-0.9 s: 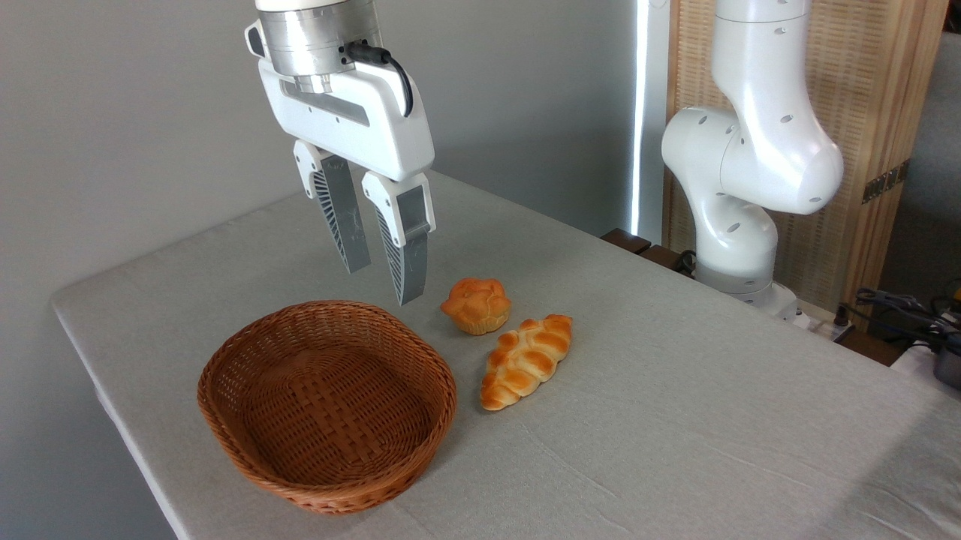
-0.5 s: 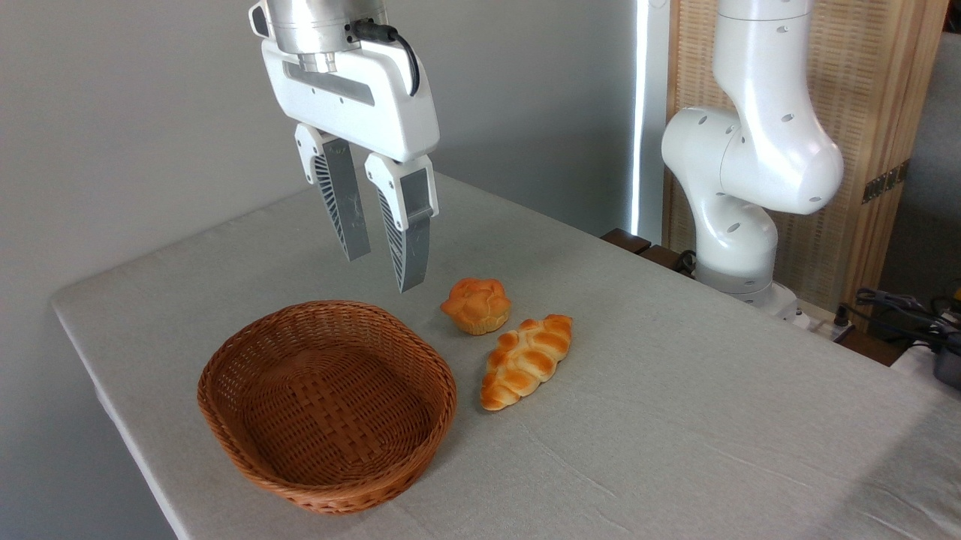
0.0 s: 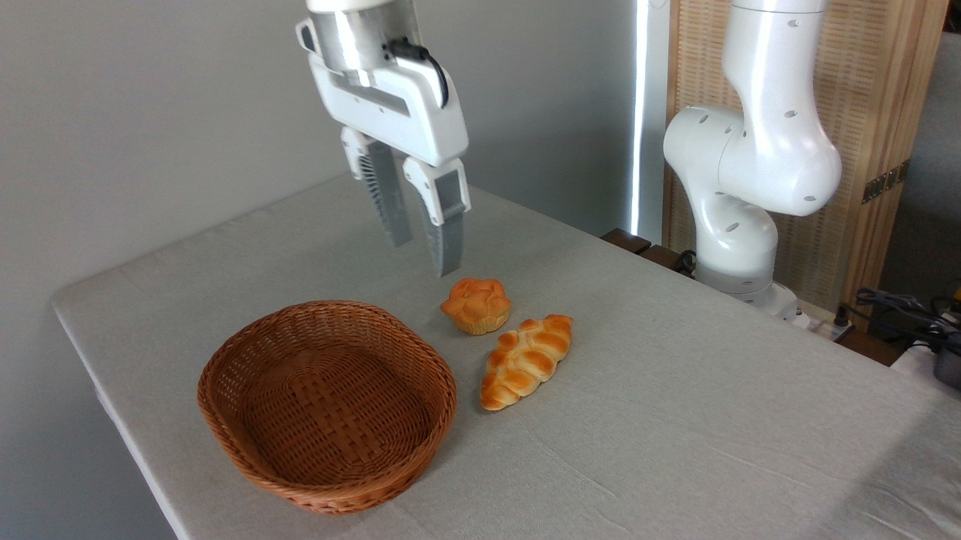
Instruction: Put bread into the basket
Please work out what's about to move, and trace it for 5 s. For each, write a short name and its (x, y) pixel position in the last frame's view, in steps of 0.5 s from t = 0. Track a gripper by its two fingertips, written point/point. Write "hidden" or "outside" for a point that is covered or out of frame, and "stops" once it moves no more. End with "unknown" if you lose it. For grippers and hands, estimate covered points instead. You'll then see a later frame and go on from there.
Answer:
round bread roll: (476, 306) (476, 306) (475, 306) (473, 303) (470, 301) (438, 295) (313, 290) (296, 343) (296, 376) (298, 384) (299, 384)
robot gripper: (401, 243)/(449, 273) (452, 261)/(487, 290) (452, 275)/(484, 306) (454, 280)/(479, 305) (456, 285)/(474, 304) (429, 285)/(440, 299) (308, 280)/(315, 295) (295, 328)/(295, 348) (289, 326)/(293, 360) (282, 303)/(294, 347) (343, 242)/(380, 283)

